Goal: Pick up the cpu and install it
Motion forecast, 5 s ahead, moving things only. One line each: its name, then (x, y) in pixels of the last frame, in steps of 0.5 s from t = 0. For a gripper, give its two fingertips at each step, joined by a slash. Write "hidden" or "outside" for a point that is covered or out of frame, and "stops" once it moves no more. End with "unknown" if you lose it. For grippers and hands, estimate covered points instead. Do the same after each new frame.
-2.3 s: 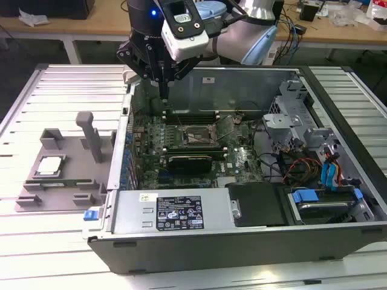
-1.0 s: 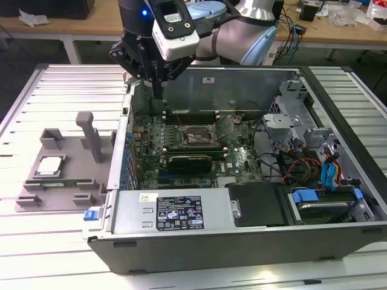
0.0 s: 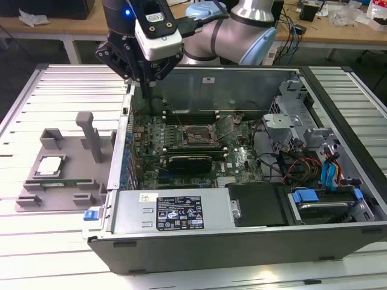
gripper: (151, 100)/(151, 100) (144, 100)/(144, 100) (141, 100)/(140, 100) (137, 100)/(137, 100) (133, 100)/(133, 100) (130, 101)/(129, 101) (126, 101)/(125, 101) (122, 101)/(122, 101) (118, 101)/(118, 101) (116, 101)/(116, 101) (112, 101)/(112, 101)

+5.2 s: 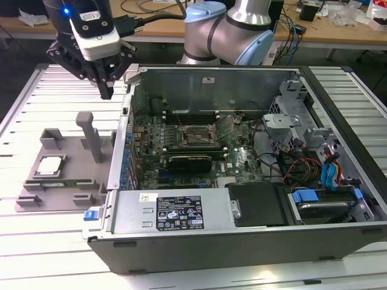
gripper: (111, 101)/(111, 101) (104, 101)/(103, 101) (99, 101)/(98, 101) (90, 101)/(90, 101) (87, 101)/(86, 101) (82, 102)/(82, 102) (73, 102)/(72, 102) (63, 103)/(62, 103) (58, 104)/(58, 104) (55, 105)/(54, 105) (50, 108)/(50, 108)

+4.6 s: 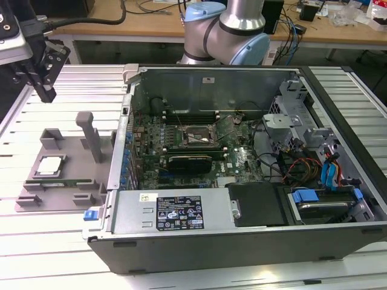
gripper: (54, 105)/(53, 105) (49, 109)/(49, 109) (49, 115)/(48, 115) (48, 120)/(48, 120) (48, 125)/(48, 125) (49, 127)/(49, 127) (49, 127)/(49, 127) (49, 127)/(49, 127) (49, 128)/(49, 128) (48, 128)/(48, 128) (46, 129)/(46, 129)

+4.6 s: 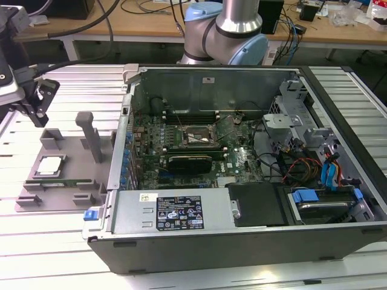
gripper: (48, 129)/(47, 129) (46, 129)/(46, 129) (44, 130)/(44, 130) (44, 131)/(43, 131) (42, 132)/(42, 132) (41, 133)/(40, 133) (40, 133)/(40, 133) (39, 137)/(38, 137) (38, 141)/(38, 141) (40, 145)/(40, 145) (43, 148)/(42, 148)

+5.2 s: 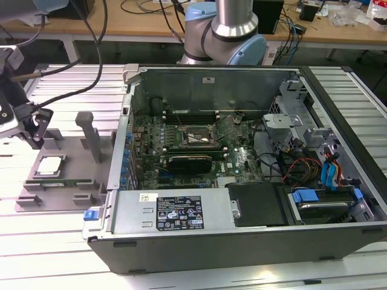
gripper: (44, 150)/(44, 150) (46, 152)/(45, 152) (48, 155)/(48, 155) (48, 157)/(48, 157) (48, 158)/(48, 158) (49, 161)/(49, 161) (50, 164)/(50, 164) (51, 164)/(50, 164) (60, 163)/(40, 164) (64, 165)/(38, 167) (65, 166)/(40, 168)

